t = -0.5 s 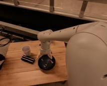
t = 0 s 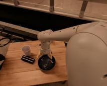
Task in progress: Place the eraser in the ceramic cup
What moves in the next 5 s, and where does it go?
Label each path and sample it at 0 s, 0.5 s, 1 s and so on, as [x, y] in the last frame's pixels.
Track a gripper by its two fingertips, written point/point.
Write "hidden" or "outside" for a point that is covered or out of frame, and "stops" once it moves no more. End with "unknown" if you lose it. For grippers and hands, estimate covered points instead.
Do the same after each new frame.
robot's right gripper: [38, 60]/[51, 59] [38, 60]/[51, 59] [38, 60]/[51, 59] [38, 60]/[51, 59] [38, 60]/[50, 58] [38, 59]/[49, 57] [37, 58]/[48, 55] [36, 57]/[47, 54] [36, 57]/[46, 53] [35, 57]/[45, 53] [35, 57]/[44, 52]

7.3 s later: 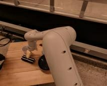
translucent plastic cup: [26, 50] [26, 50] [26, 50] [26, 50] [26, 50] [25, 51] [24, 51] [24, 52] [23, 51] stops
robot's right gripper: [28, 58]/[35, 51] [27, 61]/[35, 54] [25, 61]/[33, 53] [24, 61]/[31, 54] [22, 62]/[30, 54] [20, 62]/[27, 54] [23, 61]/[27, 57] [22, 60]/[24, 58] [21, 62]/[26, 55] [20, 61]/[27, 53] [20, 64]/[26, 56]

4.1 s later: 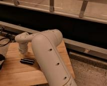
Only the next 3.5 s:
robot's right gripper: [20, 61]/[26, 53] [20, 61]/[27, 54] [19, 65]/[25, 57] [19, 65]/[25, 58] [18, 65]/[25, 58] [20, 64]/[24, 59] [21, 62]/[22, 61] [21, 61]/[22, 61]

